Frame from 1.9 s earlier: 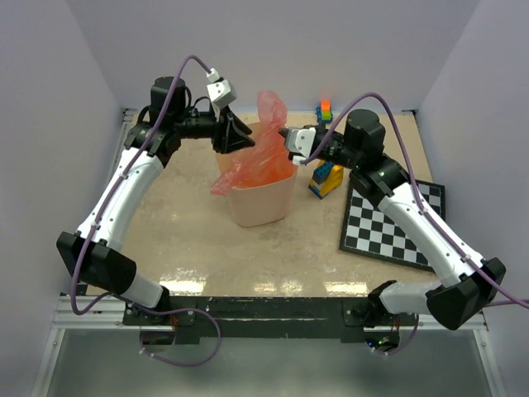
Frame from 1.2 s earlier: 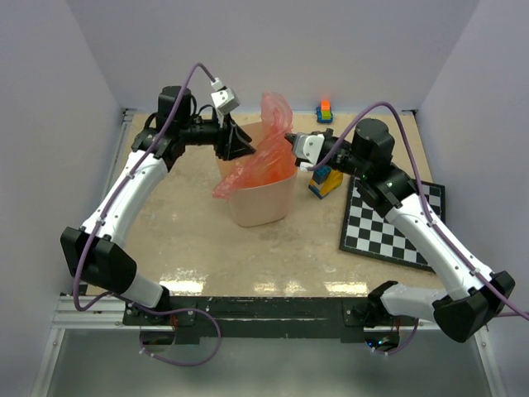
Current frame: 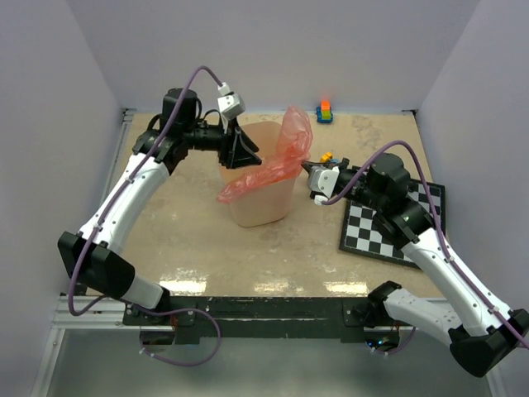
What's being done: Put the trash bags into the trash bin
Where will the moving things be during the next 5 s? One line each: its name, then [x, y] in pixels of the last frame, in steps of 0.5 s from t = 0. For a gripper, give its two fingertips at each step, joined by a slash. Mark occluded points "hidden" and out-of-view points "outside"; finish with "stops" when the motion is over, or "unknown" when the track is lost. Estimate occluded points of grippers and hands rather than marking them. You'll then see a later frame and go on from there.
red plastic trash bag: [275, 160] [275, 160] [271, 161] [264, 159] [256, 162] [249, 170] [249, 170] [247, 169] [248, 169] [249, 164] [251, 152]
robot's left gripper: [258, 149]/[261, 160] [263, 157]/[264, 164] [262, 161]/[262, 161] [216, 131]/[216, 131] [193, 148]/[193, 148] [184, 161]/[193, 167] [168, 156]/[188, 178] [192, 153]/[199, 172] [202, 155]/[205, 169] [209, 158]/[209, 158] [212, 110]/[212, 110]
robot's right gripper: [302, 162]/[302, 162] [302, 162]/[302, 162] [301, 164]/[301, 163] [311, 185]/[311, 185] [307, 196]/[307, 196] [307, 204]/[306, 193] [310, 179]/[318, 151] [294, 186]/[294, 160] [288, 198]/[286, 174] [285, 170]/[285, 170] [297, 129]/[297, 129]

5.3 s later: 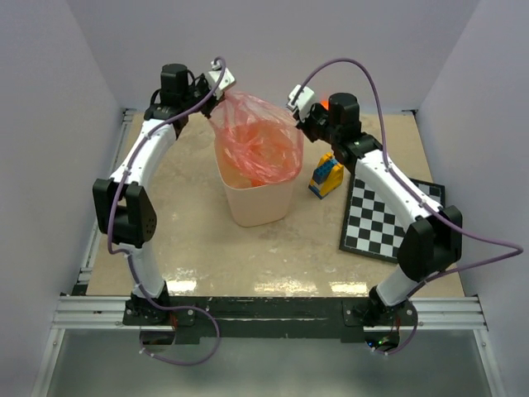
red plastic trash bag: [258, 140] [260, 149] [260, 154] [260, 153] [265, 153] [270, 153] [271, 153] [269, 152] [267, 159] [266, 166] [264, 167]
robot's left gripper: [225, 97]/[225, 97] [219, 128]/[219, 128] [182, 145]/[190, 156] [197, 131]/[205, 157] [221, 124]/[223, 148] [216, 119]/[217, 145] [252, 121]/[247, 144] [249, 146]/[249, 146] [228, 182]/[228, 182] [231, 207]/[231, 207] [227, 198]/[227, 198]
robot's right gripper: [297, 120]/[297, 120] [296, 140]/[296, 140] [311, 146]/[318, 139] [307, 141]/[318, 118] [279, 178]/[281, 158] [271, 162]/[271, 161] [267, 165]/[267, 165] [274, 163]/[274, 163] [275, 188]/[275, 188] [278, 216]/[278, 216] [295, 221]/[293, 200]

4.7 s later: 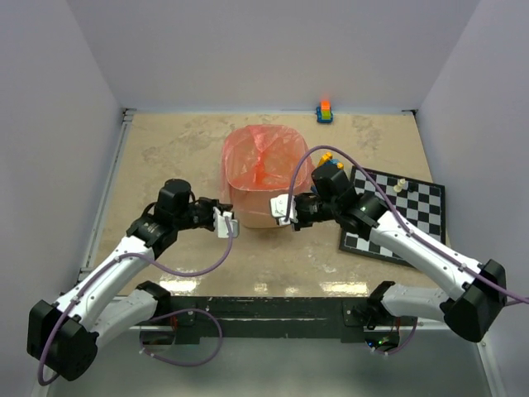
robot's left gripper: [231, 206]/[231, 206] [227, 195]/[227, 195] [227, 195]/[227, 195] [226, 195]/[226, 195] [225, 195]/[225, 195] [223, 191]/[223, 191] [223, 192]/[223, 192] [223, 190]/[223, 190] [224, 190]/[224, 190] [225, 185]/[225, 185] [230, 194]/[230, 194]
robot's right gripper: [276, 217]/[276, 216] [299, 192]/[299, 170] [251, 167]/[250, 167] [261, 184]/[257, 170] [264, 195]/[256, 167] [266, 170]/[259, 138] [269, 121]/[271, 92] [266, 125]/[266, 109] [259, 124]/[259, 124] [255, 126]/[255, 126] [254, 126]/[254, 126]

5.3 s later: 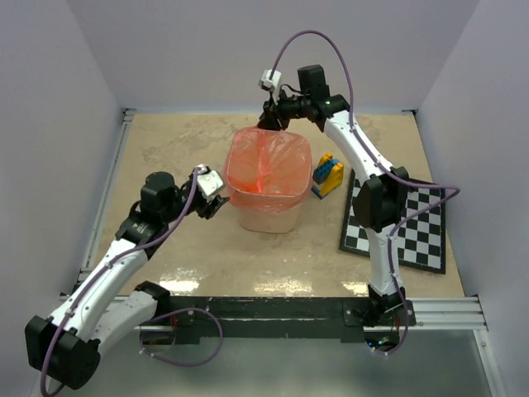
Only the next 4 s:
robot's left gripper: [219, 182]/[229, 198] [227, 128]/[238, 144] [242, 119]/[245, 122] [242, 120]/[245, 123] [246, 110]/[253, 122] [249, 114]/[253, 121] [243, 114]/[243, 114] [222, 135]/[226, 139] [223, 158]/[227, 162]
robot's right gripper: [256, 127]/[259, 120] [268, 101]/[277, 87] [273, 114]/[281, 102] [272, 120]/[280, 107] [266, 116]/[268, 113] [264, 111]/[264, 111] [263, 120]/[263, 120] [262, 134]/[263, 132] [266, 134]/[274, 126]

